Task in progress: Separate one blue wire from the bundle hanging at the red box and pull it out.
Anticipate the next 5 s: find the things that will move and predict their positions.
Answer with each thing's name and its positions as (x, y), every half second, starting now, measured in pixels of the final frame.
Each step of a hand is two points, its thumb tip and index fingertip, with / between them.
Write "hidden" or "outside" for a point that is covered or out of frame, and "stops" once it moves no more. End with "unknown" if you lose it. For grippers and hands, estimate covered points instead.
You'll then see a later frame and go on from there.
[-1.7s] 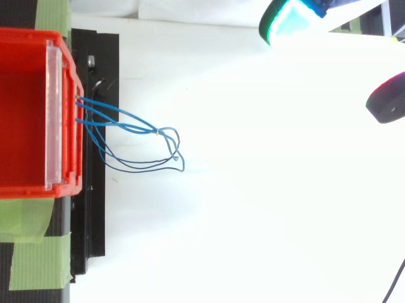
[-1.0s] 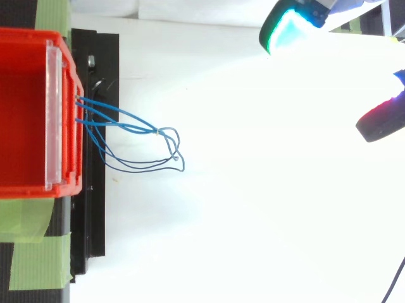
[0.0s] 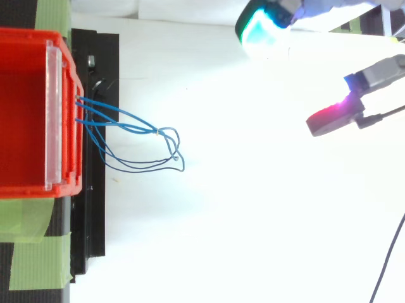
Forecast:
blue wire with yellow mark: (132, 134) (132, 134) (132, 134) (132, 134) (130, 141) (128, 148) (128, 150) stops
blue wire: (130, 140) (130, 140) (130, 140) (130, 140) (127, 146) (125, 152) (125, 154) stops
blue wire: (133, 146) (133, 146) (133, 146) (133, 146) (130, 152) (127, 159) (128, 160) (128, 160) (128, 160) (128, 160) (128, 164)
robot hand with glowing fingertips: (304, 112)/(256, 57) (266, 134)/(215, 76) (228, 155)/(175, 94) (190, 177)/(134, 112) (176, 192)/(126, 134) (161, 207)/(117, 156) (163, 205)/(120, 157) (163, 194)/(119, 146) (182, 172)/(138, 134) (183, 165)/(142, 131) (180, 178)/(139, 141)

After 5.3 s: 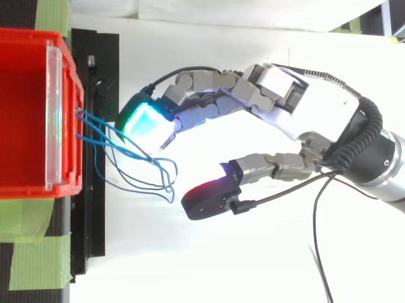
robot hand with glowing fingertips: (178, 192)/(135, 151) (170, 189)/(130, 153) (165, 183)/(129, 157) (153, 182)/(117, 162) (145, 179)/(112, 163) (144, 181)/(120, 175) (146, 186)/(120, 175) (147, 184)/(121, 174) (146, 191)/(120, 182) (147, 183)/(121, 177) (148, 178)/(124, 171)

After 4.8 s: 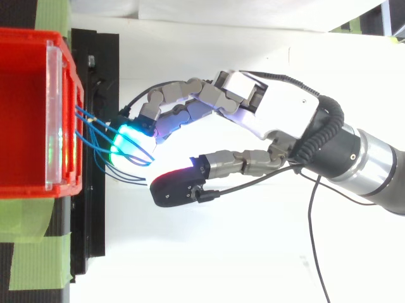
blue wire with yellow mark: (132, 150) (132, 149) (134, 152) (136, 156) (140, 162) (152, 165) (156, 163) (162, 150) (166, 138) (169, 131) (170, 125)
blue wire: (128, 156) (128, 155) (130, 158) (132, 161) (137, 168) (148, 171) (152, 170) (158, 156) (163, 145) (167, 138) (167, 133)
blue wire: (127, 162) (127, 161) (129, 163) (131, 167) (135, 174) (147, 178) (152, 176) (158, 162) (165, 151) (168, 144) (168, 138)
robot hand with glowing fingertips: (148, 178)/(125, 171) (148, 178)/(124, 171) (148, 180)/(123, 175) (150, 183)/(124, 180) (154, 191)/(128, 192) (157, 195)/(133, 200) (157, 192)/(135, 200) (165, 177)/(140, 183) (173, 168)/(152, 168) (180, 166)/(161, 158) (183, 157)/(165, 148)

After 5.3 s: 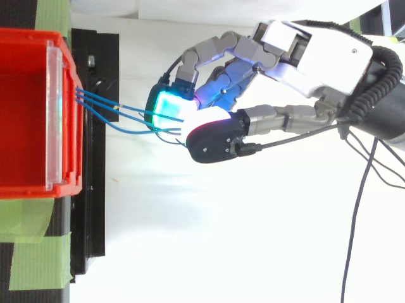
robot hand with glowing fingertips: (184, 133)/(165, 134) (185, 132)/(169, 130) (187, 138)/(171, 133) (189, 148)/(172, 134) (188, 148)/(172, 135) (187, 150)/(171, 135) (190, 157)/(171, 136) (187, 150)/(171, 136) (188, 157)/(170, 138) (189, 155)/(170, 139) (187, 149)/(170, 139)

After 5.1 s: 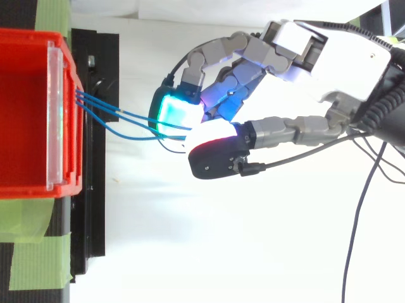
blue wire: (171, 131) (172, 131) (173, 131) (172, 131) (172, 131) (171, 132) (169, 134) (168, 138) (168, 138) (168, 140) (151, 145)
blue wire: (172, 136) (173, 137) (173, 138) (173, 139) (172, 139) (172, 139) (170, 141) (170, 141) (170, 142) (169, 144) (153, 154)
robot hand with glowing fingertips: (186, 148)/(170, 140) (188, 154)/(170, 140) (189, 160)/(170, 140) (188, 155)/(170, 140) (186, 149)/(170, 140) (186, 151)/(170, 140) (187, 158)/(170, 141) (189, 167)/(169, 145) (192, 163)/(170, 145) (186, 152)/(171, 146) (187, 154)/(172, 147)

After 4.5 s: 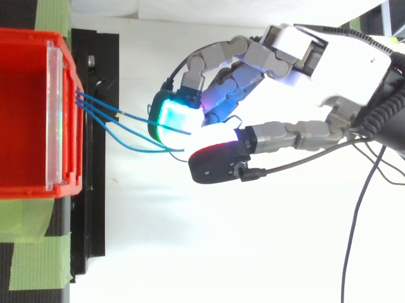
blue wire with yellow mark: (169, 125) (168, 127) (167, 128) (166, 130) (166, 128) (182, 119) (198, 114) (203, 114) stops
blue wire: (168, 140) (151, 145) (134, 150) (122, 153) (124, 151) (121, 152) (120, 156) (119, 163) stops
blue wire: (169, 144) (153, 154) (137, 164) (124, 172) stops
robot hand with glowing fingertips: (186, 152)/(171, 146) (187, 154)/(172, 147) (187, 156)/(173, 147) (188, 157)/(174, 148) (190, 152)/(177, 145) (216, 140)/(204, 139) (243, 131)/(231, 134) (254, 127)/(240, 131) stops

